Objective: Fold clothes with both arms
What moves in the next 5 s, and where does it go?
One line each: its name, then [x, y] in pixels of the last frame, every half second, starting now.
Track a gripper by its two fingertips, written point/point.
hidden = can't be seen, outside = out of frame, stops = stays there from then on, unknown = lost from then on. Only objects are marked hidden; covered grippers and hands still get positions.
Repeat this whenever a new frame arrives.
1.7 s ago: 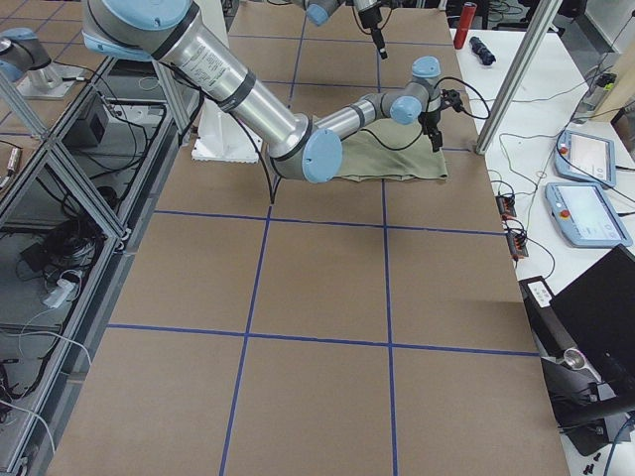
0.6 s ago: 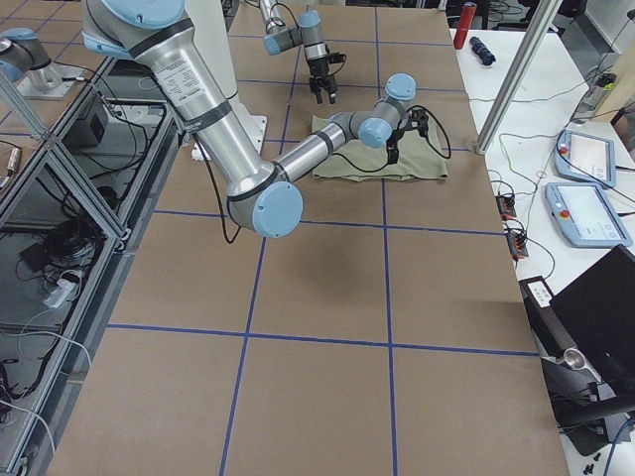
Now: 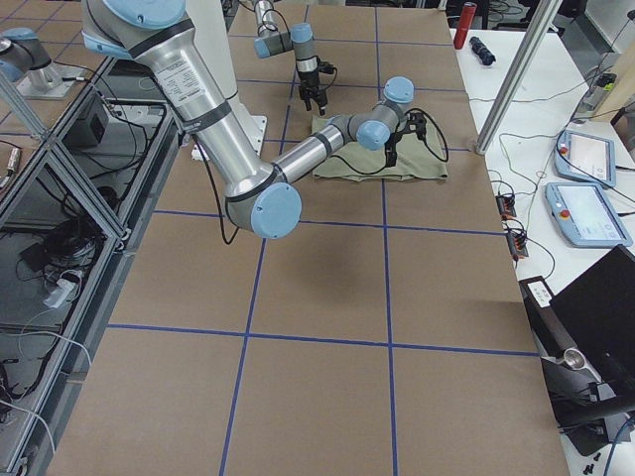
robot's left gripper: [310, 111]/[322, 116] [309, 116]/[321, 121] [311, 121]/[322, 126] [312, 120]/[323, 125] [311, 120]/[321, 125] [312, 123]/[318, 126] [315, 124]/[315, 124] [309, 119]/[310, 119] stops
robot's right gripper: [385, 145]/[388, 166] [385, 145]/[388, 166] [384, 146]/[388, 167] [385, 145]/[388, 166] [384, 146]/[388, 167] [384, 146]/[388, 167] [384, 147]/[386, 167] [368, 143]/[366, 164] [341, 150]/[332, 168] [323, 156]/[312, 171] [314, 157]/[303, 171]

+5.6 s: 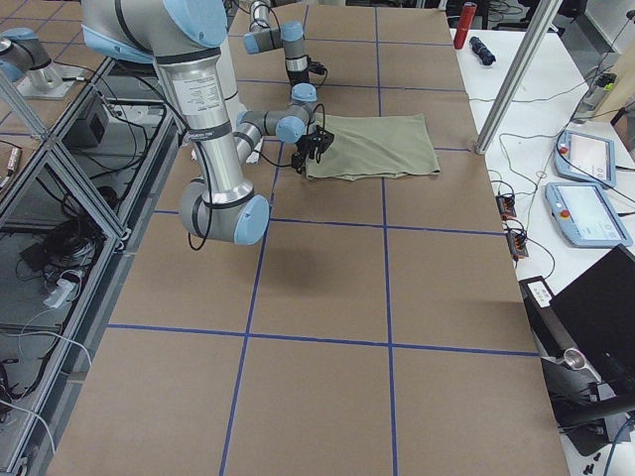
olive green garment: [369, 147] [369, 147] [369, 147] [369, 147] [366, 146] [362, 145] [356, 143] [351, 140] [355, 139] [360, 138] [362, 138]
robot's left gripper: [305, 117]/[305, 117] [305, 117]/[305, 117] [305, 117]/[305, 117] [305, 117]/[305, 117] [305, 117]/[305, 117] [296, 113]/[296, 113] [277, 104]/[277, 104] [293, 98]/[293, 98] [327, 95]/[327, 95] [357, 96]/[358, 97] [370, 98]/[370, 98]
robot's right gripper: [311, 159]/[300, 173] [309, 161]/[298, 175] [307, 163]/[298, 175] [307, 164]/[304, 168] [309, 160]/[309, 160] [304, 152]/[304, 152] [283, 136]/[282, 137] [306, 132]/[305, 133] [349, 125]/[348, 126] [378, 129]/[377, 130] [385, 132]/[385, 132]

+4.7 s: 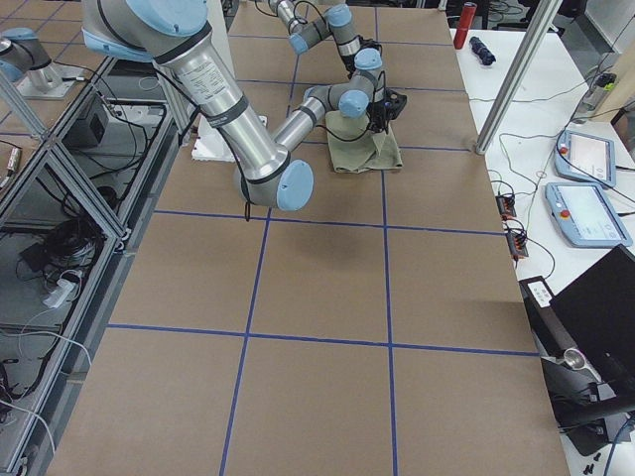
robot's left gripper: [365, 98]/[365, 98] [373, 96]/[374, 97] [386, 91]/[396, 94] [388, 84]/[401, 88] [391, 53]/[397, 59] [387, 21]/[385, 31] [376, 12]/[372, 23] outside/[370, 8] outside outside outside/[358, 3]
robot's right gripper: [382, 133]/[382, 133] [387, 129]/[387, 130] [401, 135]/[396, 141] [416, 132]/[404, 148] [422, 150]/[415, 170] [412, 185]/[415, 207] [397, 216]/[406, 240] [389, 235]/[396, 262] [379, 260]/[382, 291] [353, 284]/[354, 319] [347, 286]/[348, 320]

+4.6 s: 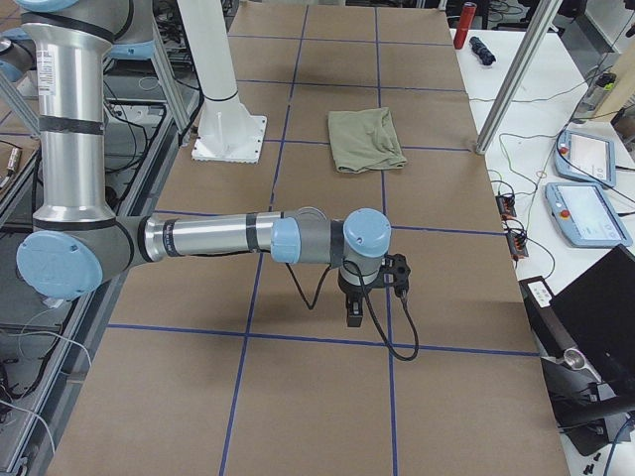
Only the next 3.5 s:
robot's right gripper: [351, 285]/[352, 319] [347, 286]/[347, 321] [342, 291]/[342, 325] [335, 297]/[333, 332] [335, 298]/[333, 333] [337, 297]/[335, 332] [338, 296]/[336, 332] [344, 297]/[344, 332]

